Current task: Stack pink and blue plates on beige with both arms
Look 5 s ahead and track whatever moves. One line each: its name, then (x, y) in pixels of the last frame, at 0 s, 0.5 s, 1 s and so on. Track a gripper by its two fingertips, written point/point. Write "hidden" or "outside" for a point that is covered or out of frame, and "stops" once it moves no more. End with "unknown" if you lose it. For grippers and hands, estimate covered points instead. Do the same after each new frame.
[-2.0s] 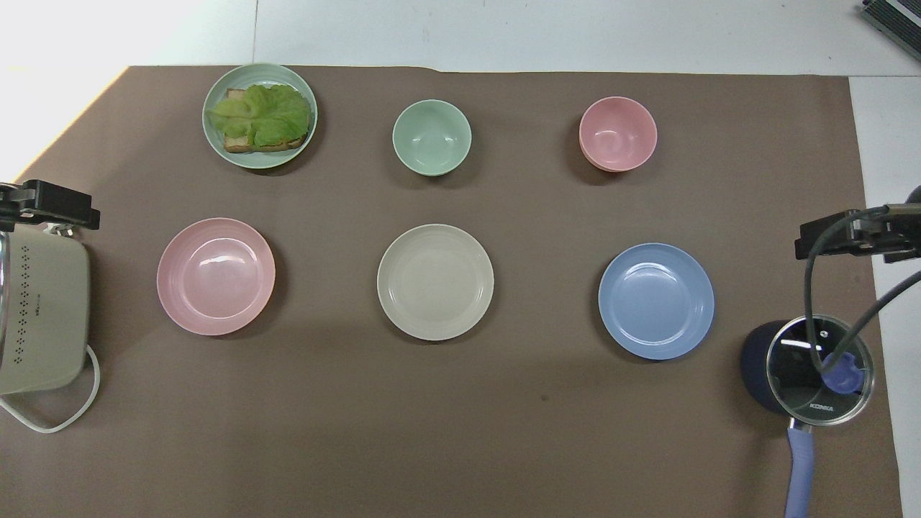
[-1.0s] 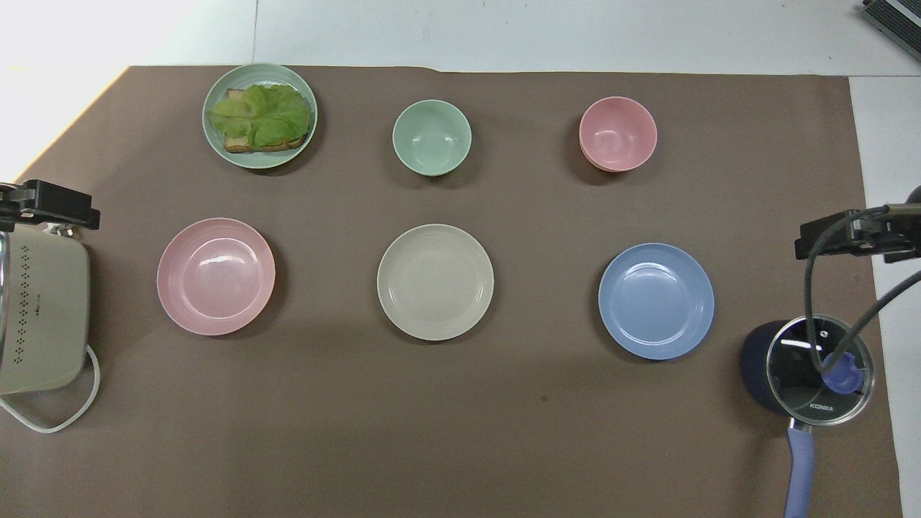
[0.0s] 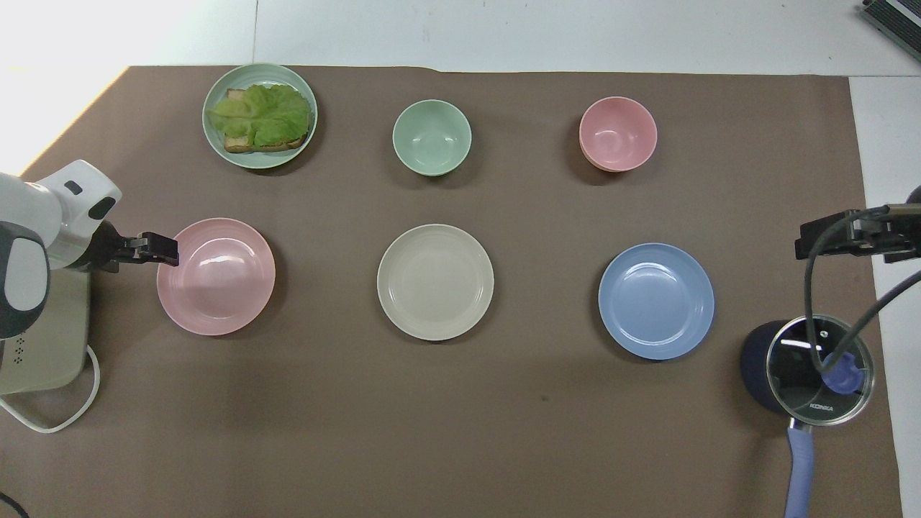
pink plate: (216, 276) (216, 276) (219, 276) (239, 272) (307, 271) (410, 282) (433, 281) stops
robot's left gripper: (170, 258)/(114, 265) (187, 278)/(136, 293) (178, 291)/(151, 300) (167, 289)/(165, 290) (261, 295)/(258, 296) (367, 297)/(364, 297) (387, 286)/(362, 292) (353, 248)/(300, 261) (224, 210)/(156, 218) (141, 206)/(62, 207) (131, 204)/(48, 204)
robot's right gripper: (887, 252)/(803, 249) (887, 252)/(804, 249) (889, 252)/(806, 249) (890, 252)/(806, 248) (890, 252)/(806, 248) (891, 252)/(807, 248) (894, 252)/(811, 248) (894, 252)/(811, 247) (892, 236)/(809, 231) (841, 226)/(769, 222) (766, 242)/(709, 237)

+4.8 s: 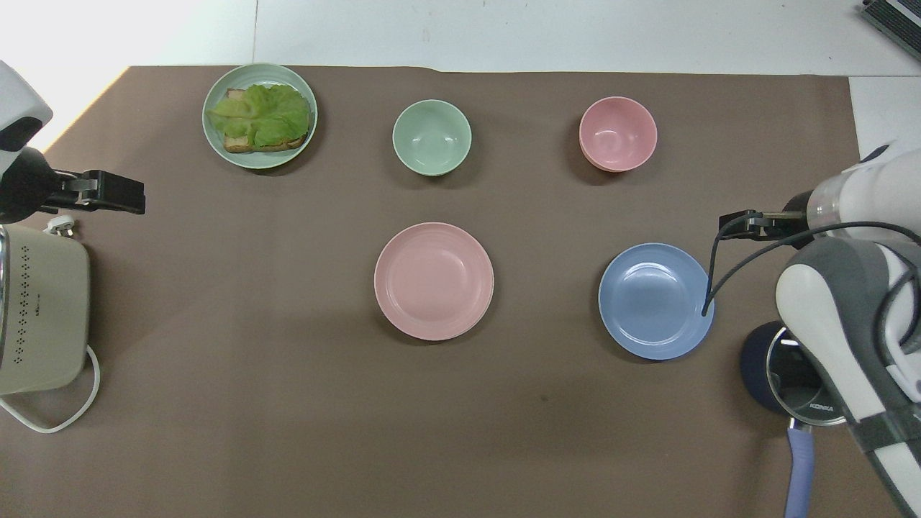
blue plate: (656, 301) (656, 301) (656, 301) (657, 300) (649, 285) (628, 263) (577, 251) (504, 256) (455, 272) (441, 290) (435, 286)
robot's right gripper: (787, 236)/(726, 232) (746, 249)/(693, 245) (728, 272)/(678, 268) (727, 287)/(697, 284) (709, 286)/(705, 286) (686, 265)/(683, 265) (663, 239)/(661, 239) (560, 257)/(557, 257) (515, 273)/(512, 273) (504, 291)/(501, 291) (497, 289)/(495, 289)

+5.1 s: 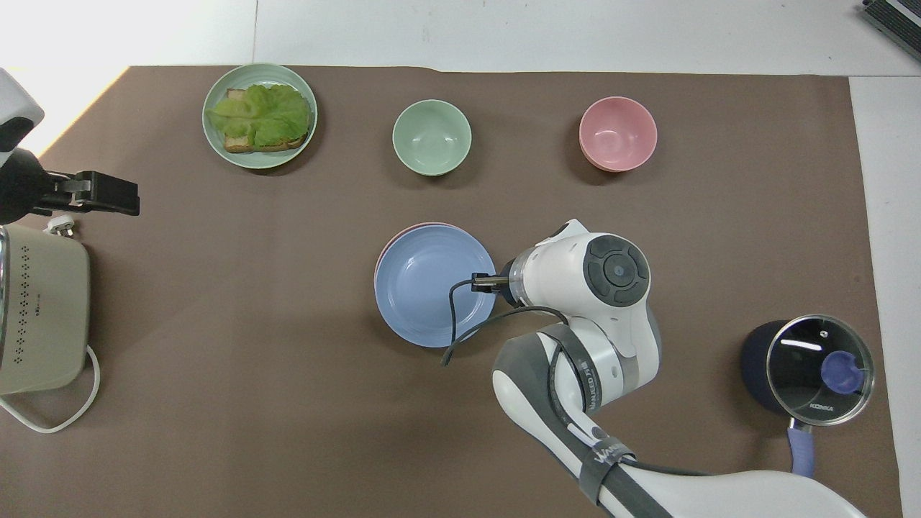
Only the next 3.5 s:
robot's right gripper: (496, 286)/(494, 286) (507, 277)/(477, 276) (598, 229)/(546, 220) (757, 225)/(695, 213) (830, 229)/(756, 217) (847, 232)/(769, 221) (858, 249)/(774, 241) (868, 253)/(786, 241)

